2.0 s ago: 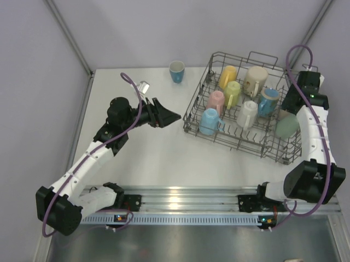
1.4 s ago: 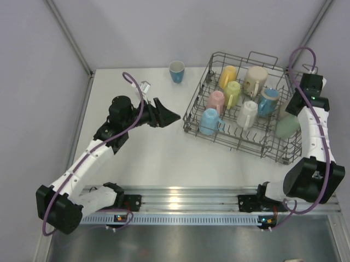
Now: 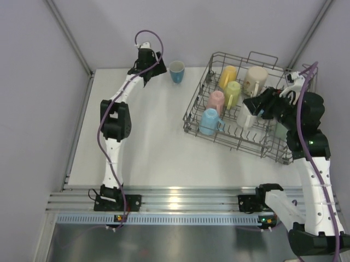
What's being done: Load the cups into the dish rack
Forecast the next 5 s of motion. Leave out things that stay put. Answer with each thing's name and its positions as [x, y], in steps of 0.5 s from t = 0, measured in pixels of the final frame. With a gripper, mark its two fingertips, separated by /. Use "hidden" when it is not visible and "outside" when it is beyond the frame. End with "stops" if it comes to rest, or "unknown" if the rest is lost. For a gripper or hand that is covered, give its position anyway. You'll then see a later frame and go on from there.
blue mug with yellow flower: [177, 72] [177, 72] [177, 73] [176, 83] [172, 82] [166, 69] [171, 66] [184, 76] [196, 79] [234, 79] [250, 95]
robot's left gripper: [154, 73]/[165, 69] [161, 72]/[172, 69] [167, 72]/[173, 70] [167, 81]/[168, 81] [161, 97]/[162, 96] [154, 81]/[155, 80] [164, 67]/[164, 67] [175, 76]/[175, 76] [181, 84]/[180, 83] [178, 91]/[180, 87] [177, 97]/[181, 94]
robot's right gripper: [245, 100]/[256, 100] [243, 100]/[254, 101] [241, 101]/[252, 102] [239, 101]/[251, 102] [226, 105]/[238, 105] [200, 104]/[212, 103] [181, 95]/[189, 93] [176, 94]/[180, 90] [179, 96]/[179, 96] [227, 89]/[229, 89] [250, 117]/[252, 116]

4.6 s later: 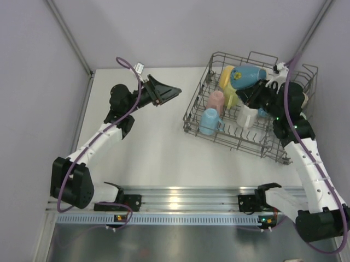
blue mug with yellow flower: [248, 78] [251, 100] [253, 115] [251, 121] [250, 128] [249, 136] [249, 136] [249, 136] [249, 136] [249, 134] [249, 131]
robot's left gripper: [178, 93]/[181, 89] [176, 98]/[181, 95] [174, 101]/[179, 99] [174, 103]/[179, 101] [175, 104]/[180, 102] [175, 104]/[180, 103] [174, 106]/[179, 104] [169, 104]/[177, 104] [179, 117]/[186, 117] [188, 114]/[190, 114] [191, 104]/[193, 104]
robot's right gripper: [238, 91]/[239, 92] [251, 120]/[254, 119] [258, 127]/[260, 126] [258, 133]/[260, 132] [257, 138]/[259, 136] [257, 139]/[262, 135] [262, 130]/[270, 125] [258, 95]/[281, 95] [279, 98]/[301, 109] [307, 121]/[325, 138] [303, 118]/[320, 133]

